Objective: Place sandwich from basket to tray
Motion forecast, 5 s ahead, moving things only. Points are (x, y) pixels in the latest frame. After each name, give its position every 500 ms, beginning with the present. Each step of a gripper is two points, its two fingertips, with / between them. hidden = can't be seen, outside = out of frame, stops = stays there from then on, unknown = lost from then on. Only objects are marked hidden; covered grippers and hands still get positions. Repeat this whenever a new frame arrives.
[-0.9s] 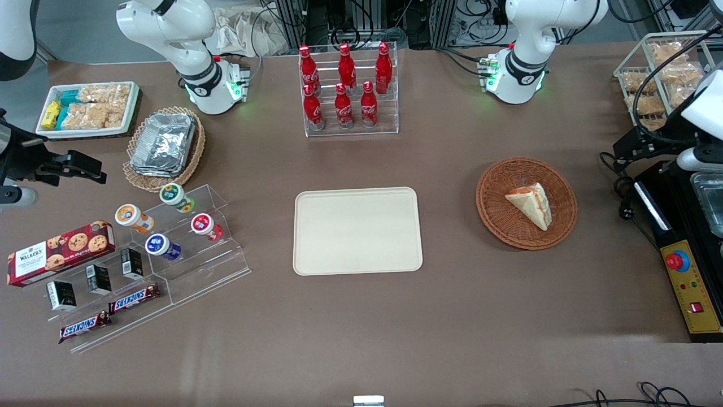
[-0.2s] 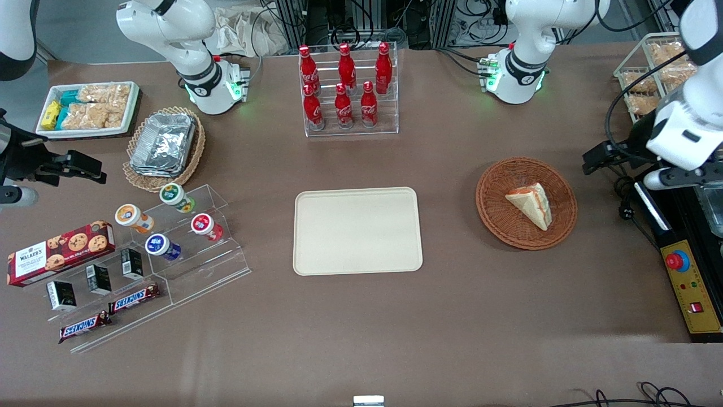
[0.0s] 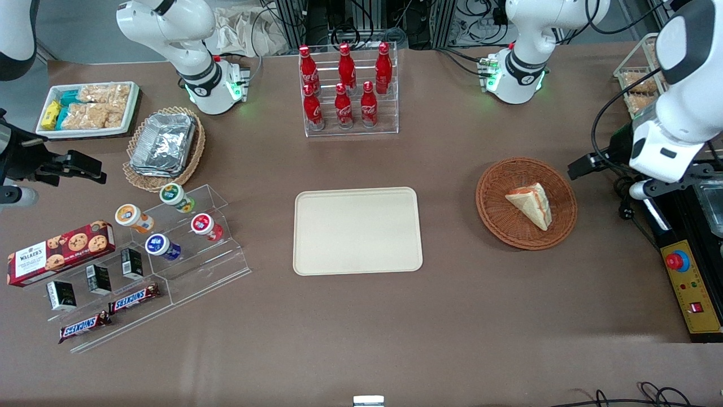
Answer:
triangular sandwich: (531, 205) (531, 205) (531, 205) (531, 205) (532, 207) (534, 208) (540, 200) (490, 209) (418, 227) (408, 235) (404, 237)
gripper: (571, 178)/(607, 165) (551, 197)/(572, 174) (538, 208)/(553, 182) (529, 209)/(541, 185) (525, 209)/(534, 192) (525, 207)/(530, 199) (541, 192)/(548, 187) (469, 186)/(479, 184) (413, 211)/(421, 210) (402, 226)/(409, 224) (397, 228)/(406, 226)

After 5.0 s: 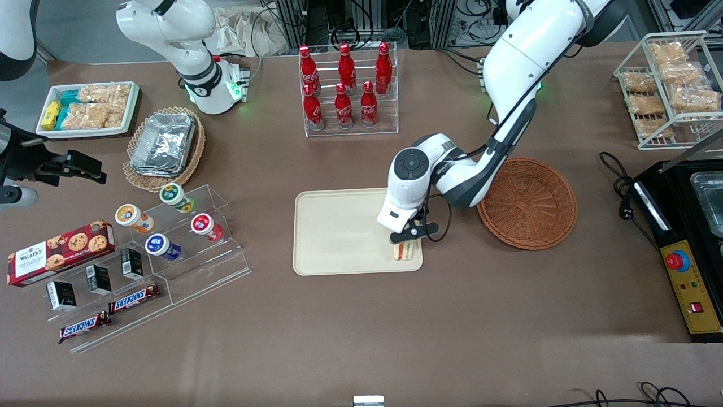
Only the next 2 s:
gripper: (397, 228)/(405, 226) (388, 233)/(416, 227) (411, 222)/(443, 211) (497, 195)/(537, 186) (573, 166)/(615, 171)

